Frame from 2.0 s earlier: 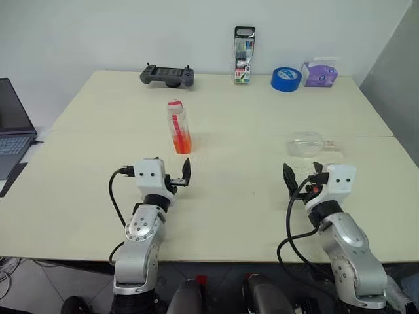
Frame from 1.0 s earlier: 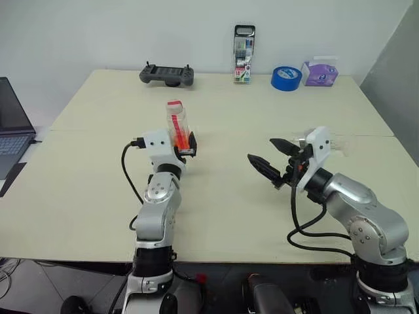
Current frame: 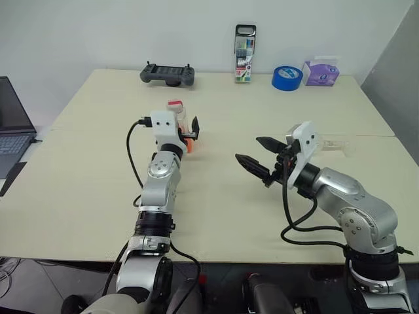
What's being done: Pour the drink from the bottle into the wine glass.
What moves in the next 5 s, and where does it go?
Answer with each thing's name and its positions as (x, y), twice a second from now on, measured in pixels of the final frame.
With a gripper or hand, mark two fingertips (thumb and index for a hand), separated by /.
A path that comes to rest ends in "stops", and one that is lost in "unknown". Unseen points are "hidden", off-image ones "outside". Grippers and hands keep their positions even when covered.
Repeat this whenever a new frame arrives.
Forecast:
clear bottle with orange drink: (179, 129) (179, 129) (179, 129) (221, 157) (232, 165) (236, 168) (236, 170) (236, 169) (236, 166) (238, 166) (240, 167)
clear bottle cap with red stripe: (175, 106) (175, 106) (175, 106) (219, 133) (234, 143) (238, 147) (238, 148) (238, 147) (239, 144) (241, 145) (243, 146)
left gripper: (166, 116)/(196, 116) (165, 111)/(195, 110) (168, 112)/(187, 111) (211, 136)/(230, 152) (225, 145)/(242, 164) (228, 148)/(247, 166) (230, 149)/(250, 164) (229, 148)/(249, 164) (228, 146)/(247, 164) (230, 146)/(248, 164) (234, 147)/(252, 164)
right gripper: (235, 154)/(256, 138) (233, 157)/(253, 141) (233, 157)/(253, 141) (225, 149)/(247, 128) (219, 147)/(245, 131) (225, 150)/(238, 136) (227, 151)/(238, 127) (224, 144)/(244, 121) (224, 142)/(249, 130) (227, 145)/(245, 132) (231, 150)/(245, 131)

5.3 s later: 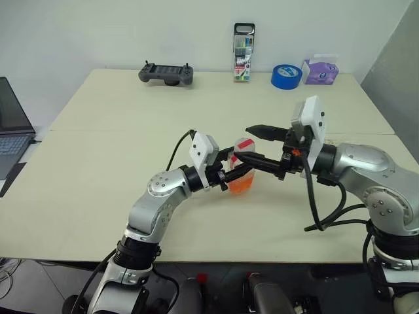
clear bottle with orange drink: (242, 168) (244, 164) (245, 165) (246, 165) (243, 163) (241, 161) (241, 160) (246, 160) stops
clear bottle cap with red stripe: (245, 147) (247, 143) (248, 143) (249, 144) (246, 142) (244, 139) (244, 138) (249, 139) stops
left gripper: (236, 147)/(254, 164) (235, 145)/(255, 162) (236, 145)/(255, 162) (238, 146)/(257, 163) (236, 143)/(254, 161) (235, 140)/(252, 158) (235, 139)/(252, 156) (239, 139)/(257, 156) stops
right gripper: (233, 153)/(245, 130) (226, 141)/(246, 126) (226, 139)/(248, 127) (232, 144)/(255, 132) (234, 143)/(258, 134) (235, 145)/(260, 136) (234, 142)/(256, 133) (241, 142)/(257, 130) (239, 141)/(259, 125) (236, 139)/(262, 120) (235, 137)/(263, 122)

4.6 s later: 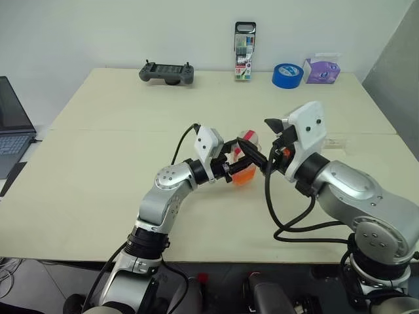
clear bottle with orange drink: (245, 160) (245, 160) (248, 158) (259, 166) (247, 157) stops
clear bottle cap with red stripe: (248, 138) (248, 138) (251, 137) (264, 144) (251, 135) (250, 136) (248, 137) (249, 137) (252, 138) (250, 137) (248, 137)
left gripper: (238, 139)/(256, 156) (238, 139)/(256, 156) (240, 138)/(259, 155) (255, 145)/(275, 162) (240, 136)/(259, 152) (239, 138)/(258, 154) (239, 138)/(258, 154) (238, 138)/(258, 154) (241, 139)/(260, 155) (241, 138)/(261, 153) (239, 138)/(260, 152)
right gripper: (236, 137)/(264, 120) (235, 137)/(263, 123) (238, 140)/(252, 126) (255, 151)/(260, 134) (238, 136)/(257, 113) (234, 132)/(259, 116) (228, 139)/(251, 124) (229, 132)/(253, 124) (237, 138)/(262, 127) (239, 147)/(264, 132) (233, 144)/(257, 131)

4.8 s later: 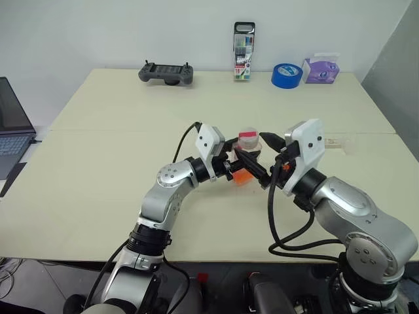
clear bottle with orange drink: (246, 158) (246, 158) (245, 159) (245, 160) (245, 159) (239, 151) (228, 138) (186, 116) (165, 111) (159, 116) (156, 120)
clear bottle cap with red stripe: (248, 137) (247, 137) (248, 137) (249, 139) (246, 126) (280, 145) (339, 188) (337, 190) (335, 192) hidden hidden
left gripper: (239, 137)/(261, 151) (239, 138)/(260, 152) (239, 138)/(259, 154) (240, 139)/(259, 156) (239, 138)/(259, 154) (232, 131)/(252, 144) (220, 120)/(241, 129) (175, 99)/(196, 101) (153, 94)/(173, 94) (146, 97)/(165, 98) (134, 101)/(159, 101)
right gripper: (234, 148)/(259, 133) (231, 138)/(254, 128) (231, 134)/(255, 126) (237, 139)/(263, 128) (232, 127)/(253, 117) (265, 144)/(287, 139) (323, 183)/(348, 187) (323, 185)/(351, 192) (268, 172)/(296, 166) (226, 162)/(250, 146) (223, 163)/(245, 146)

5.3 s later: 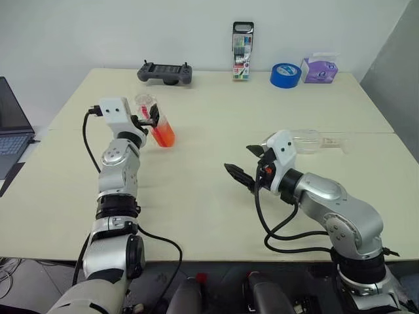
clear wine glass: (316, 144) (316, 144) (316, 144) (316, 144) (316, 144) (312, 136) (308, 130) (305, 124) stops
white handheld VR controller: hidden hidden hidden hidden (18, 219) (16, 201) (12, 151) (7, 84) (4, 76) (14, 79) (10, 80)
left gripper: (126, 103)/(156, 103) (130, 111)/(161, 111) (139, 124)/(168, 126) (230, 161)/(250, 181) (251, 158)/(274, 178) (245, 154)/(268, 173) (243, 153)/(265, 171) (241, 151)/(263, 169) (235, 150)/(258, 167) (234, 150)/(257, 167) (232, 148)/(255, 165)
right gripper: (224, 164)/(246, 147) (232, 158)/(255, 142) (249, 159)/(271, 141) (319, 164)/(335, 132) (323, 163)/(335, 133) (322, 145)/(324, 128) (309, 137)/(320, 125) (293, 132)/(318, 118) (291, 129)/(316, 119) (290, 127)/(313, 120) (289, 126)/(311, 119)
human hand on the left: outside outside outside outside (20, 162)/(50, 172) (20, 147)/(44, 159) (14, 118)/(39, 127) (7, 78)/(31, 86) (5, 77)/(24, 83) (14, 75)/(43, 80) (9, 77)/(35, 84)

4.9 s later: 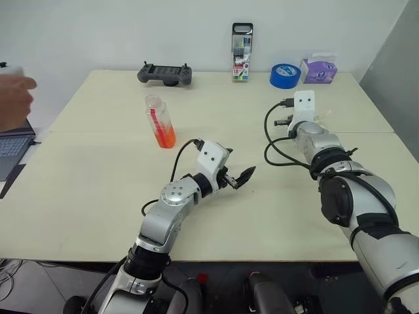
clear wine glass: (302, 123) (301, 124) (302, 123) (299, 123) (301, 121) (301, 120) (303, 124) (307, 139) (308, 150) (310, 157) (312, 159)
white handheld VR controller: (10, 80) hidden hidden hidden hidden hidden hidden hidden hidden hidden (5, 217)
left gripper: (232, 149)/(255, 166) (230, 145)/(253, 161) (228, 145)/(250, 161) (226, 143)/(248, 159) (216, 133)/(240, 146) (204, 120)/(229, 131) (196, 123)/(221, 133) (195, 126)/(221, 136) (191, 128)/(216, 138) (214, 153)/(234, 171) (233, 171)/(251, 194)
right gripper: (289, 128)/(312, 120) (285, 119)/(310, 114) (292, 116)/(318, 113) (289, 126)/(312, 120) (301, 116)/(325, 114) (308, 103)/(336, 106) (306, 104)/(341, 102) (296, 106)/(330, 96) (331, 151)/(361, 120) (327, 162)/(342, 130) (321, 172)/(327, 145)
human hand on the left: (9, 77)/(35, 84) outside outside (1, 85)/(12, 92) outside outside outside outside outside outside (3, 195)/(20, 214)
human hand on the right: outside outside outside outside outside outside (354, 116)/(354, 100) (341, 139)/(338, 129) outside outside outside

